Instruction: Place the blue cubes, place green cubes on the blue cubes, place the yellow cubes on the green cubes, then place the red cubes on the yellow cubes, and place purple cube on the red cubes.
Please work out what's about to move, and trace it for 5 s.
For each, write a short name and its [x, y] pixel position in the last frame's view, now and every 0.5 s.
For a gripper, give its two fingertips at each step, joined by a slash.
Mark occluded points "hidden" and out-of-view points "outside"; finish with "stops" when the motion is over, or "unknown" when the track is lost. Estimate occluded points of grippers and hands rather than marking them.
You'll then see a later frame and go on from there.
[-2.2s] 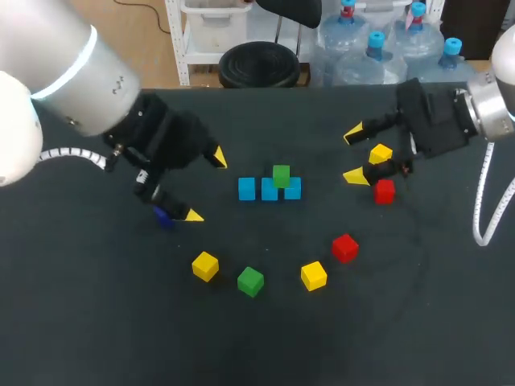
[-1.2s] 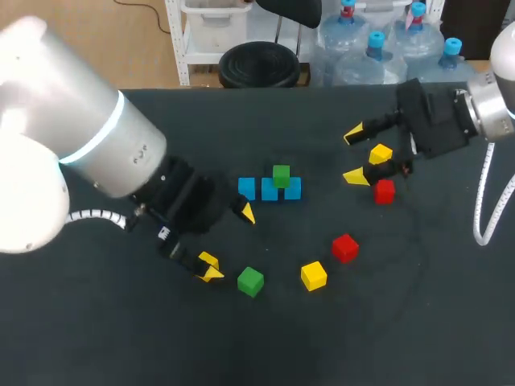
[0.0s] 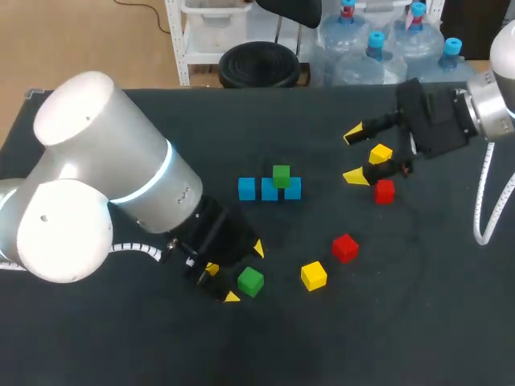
green cube: [250, 282] [251, 282] [250, 256] [245, 218] [235, 182] [242, 170] [252, 170] [256, 174] stops
robot's left gripper: [259, 256]/[237, 296] [257, 264]/[244, 289] [256, 264]/[247, 279] [245, 209]/[241, 226] [229, 169]/[229, 185] [236, 159]/[237, 174] [249, 161]/[249, 176] [254, 166]/[255, 180] stops

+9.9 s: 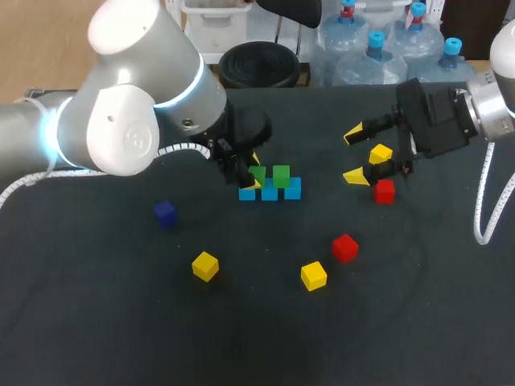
robot's left gripper: [255, 166]/[255, 185] [250, 142]/[253, 181] [232, 129]/[237, 171] [220, 131]/[217, 177] [216, 160]/[193, 205] [217, 186]/[190, 231] [210, 209]/[178, 253] [214, 227]/[182, 270] [219, 235]/[188, 276] [219, 241]/[197, 271] [214, 246]/[199, 266]

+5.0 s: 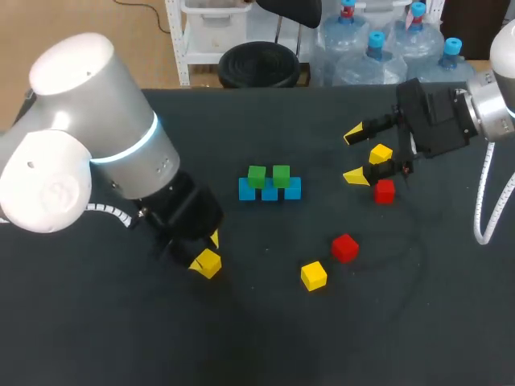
yellow cube: [208, 264] [216, 254] [224, 244] [230, 234] [229, 222] [228, 190] [239, 171] [253, 158] [265, 155] [269, 157] [268, 160]
robot's left gripper: [214, 246]/[199, 266] [212, 249]/[203, 263] [219, 230]/[212, 244] [227, 222]/[223, 237] [225, 210]/[223, 225] [223, 179]/[222, 195] [227, 157]/[227, 172] [247, 147]/[247, 162] [261, 145]/[262, 159] [265, 147]/[266, 160] [262, 150]/[263, 164]

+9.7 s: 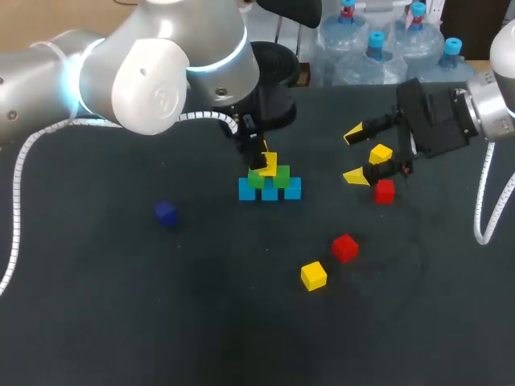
robot's left gripper: [262, 152]/[263, 168] [260, 138]/[263, 175] [253, 115]/[257, 155] [227, 106]/[235, 150] [197, 111]/[206, 159] [159, 122]/[169, 170] [144, 130]/[155, 177] stops
robot's right gripper: [347, 177]/[348, 141] [347, 177]/[348, 141] [347, 177]/[348, 141] [347, 177]/[348, 141] [347, 177]/[348, 141] [347, 177]/[348, 141] [347, 177]/[348, 141] [351, 179]/[348, 138] [369, 168]/[377, 126] [392, 156]/[405, 119] [391, 164]/[407, 129]

